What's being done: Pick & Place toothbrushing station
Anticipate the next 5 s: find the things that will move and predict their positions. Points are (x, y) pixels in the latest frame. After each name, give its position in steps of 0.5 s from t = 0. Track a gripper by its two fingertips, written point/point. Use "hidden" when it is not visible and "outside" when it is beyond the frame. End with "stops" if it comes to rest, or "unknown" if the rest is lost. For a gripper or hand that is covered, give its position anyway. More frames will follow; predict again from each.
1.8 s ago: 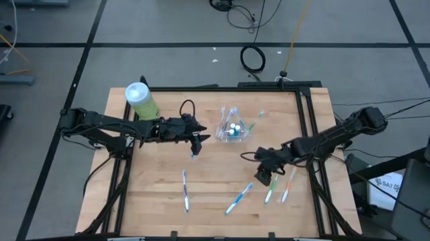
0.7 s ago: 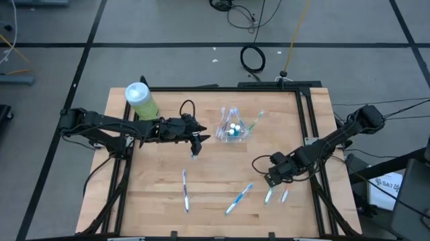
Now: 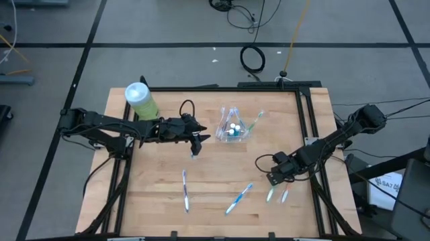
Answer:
green and white toothbrush: (272, 188) (279, 186) (273, 183) (265, 173) (255, 154) (250, 136) (247, 122) (248, 125) (250, 128) stops
robot's left gripper: (207, 128)/(210, 135) (207, 128)/(210, 135) (207, 128)/(210, 135) (207, 128)/(210, 135) (207, 128)/(210, 135) (207, 128)/(210, 135) (207, 128)/(210, 135) (207, 128)/(210, 135) (207, 128)/(210, 135) (207, 128)/(210, 135) (197, 135)/(202, 140)
robot's right gripper: (276, 177)/(282, 174) (277, 174)/(279, 173) (271, 174)/(272, 174) (261, 166)/(262, 166) (247, 145)/(247, 145) (243, 122)/(244, 121) (248, 115)/(249, 114) (256, 118)/(256, 118) (255, 123)/(255, 123) (253, 126)/(255, 123) (252, 126)/(256, 121)

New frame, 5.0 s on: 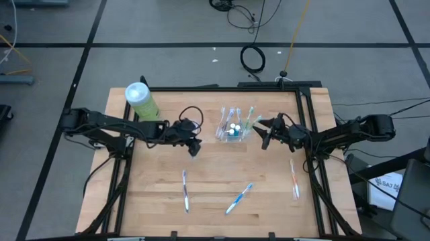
light blue and white toothbrush: (193, 143) (193, 143) (193, 143) (192, 142) (192, 139) (203, 127) (214, 114) (217, 109) (223, 113) (226, 118) (226, 123)
robot's left gripper: (197, 135)/(202, 140) (193, 134)/(199, 138) (191, 134)/(197, 137) (192, 135)/(194, 136) (193, 136)/(194, 137) (205, 125)/(205, 126) (214, 115)/(214, 116) (219, 111)/(220, 111) (224, 112)/(224, 113) (228, 117)/(228, 118) (226, 122)/(227, 123)

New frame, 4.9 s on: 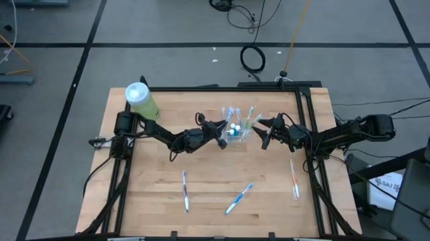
green and white toothbrush: (251, 127) (251, 127) (251, 127) (251, 127) (251, 131) (246, 136) stops
robot's left gripper: (226, 121)/(227, 122) (225, 125)/(226, 126) (225, 126)/(226, 128) (224, 126)/(228, 132) (222, 125)/(226, 131) (214, 125)/(218, 132) (213, 126)/(217, 133) (214, 127)/(218, 134) stops
robot's right gripper: (252, 127)/(256, 120) (252, 127)/(256, 120) (252, 127)/(256, 121) (252, 127)/(256, 121) (251, 131)/(254, 124) (247, 139)/(249, 132) (245, 134)/(250, 127) (250, 130)/(255, 122) (260, 138)/(265, 128) (281, 163)/(288, 157) (290, 173)/(299, 169)

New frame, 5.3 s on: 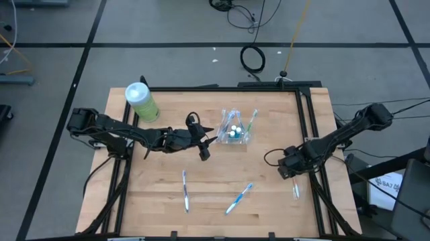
orange and white toothbrush: (294, 179) (297, 179) (294, 178) (273, 170) (257, 158) (253, 136) (253, 126) (255, 127) (252, 130) stops
robot's left gripper: (214, 129)/(218, 137) (214, 129)/(218, 137) (214, 129)/(218, 137) (214, 129)/(217, 137) (214, 129)/(217, 137) (214, 129)/(217, 137) (214, 129)/(217, 137) (214, 129)/(217, 136) (213, 126)/(217, 133) (214, 131)/(218, 138) (209, 143)/(212, 149)
robot's right gripper: (291, 174)/(299, 171) (294, 173)/(299, 171) (294, 173)/(295, 173) (269, 171)/(269, 171) (253, 155)/(253, 154) (251, 133)/(251, 132) (254, 117)/(255, 116) (257, 123)/(257, 122) (253, 128)/(253, 127) (250, 130)/(250, 128) (248, 133)/(251, 127)

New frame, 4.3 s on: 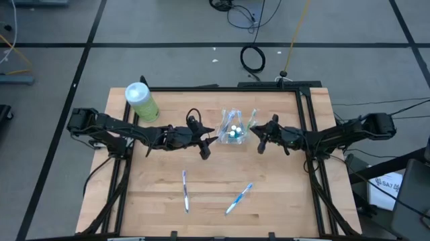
purple and white toothbrush: (185, 191) (185, 191) (185, 191) (185, 191) (184, 190) (183, 189) (181, 185) (183, 182) (195, 175) (207, 152) (219, 129)
robot's left gripper: (215, 130)/(218, 137) (212, 137)/(215, 144) (199, 156)/(202, 161) (187, 174)/(192, 178) (178, 177)/(184, 180) (181, 181)/(187, 184) (184, 177)/(186, 178) (188, 175)/(188, 175) (199, 169)/(199, 169) (217, 144)/(217, 144) (227, 121)/(227, 121)
robot's right gripper: (250, 129)/(250, 128) (249, 132)/(251, 128) (249, 130)/(254, 123) (249, 130)/(254, 122) (249, 130)/(255, 121) (249, 126)/(255, 117) stops

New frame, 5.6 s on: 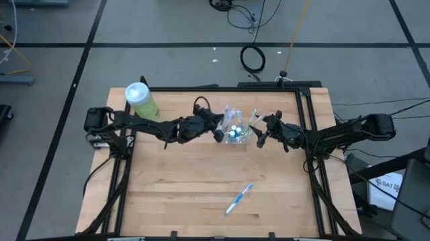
robot's left gripper: (224, 115)/(224, 115) (221, 119)/(221, 119) (219, 125)/(219, 125) (218, 127)/(218, 128) (217, 127)/(219, 130) (215, 125)/(219, 132) (211, 123)/(214, 129) stops
robot's right gripper: (249, 125)/(255, 117) (249, 125)/(255, 117) (249, 125)/(255, 117) (249, 125)/(255, 117) (249, 125)/(255, 116) (251, 130)/(256, 121) (257, 133)/(263, 123) (259, 158)/(260, 149) (258, 186)/(253, 174) (249, 200)/(244, 189) (248, 193)/(244, 185)

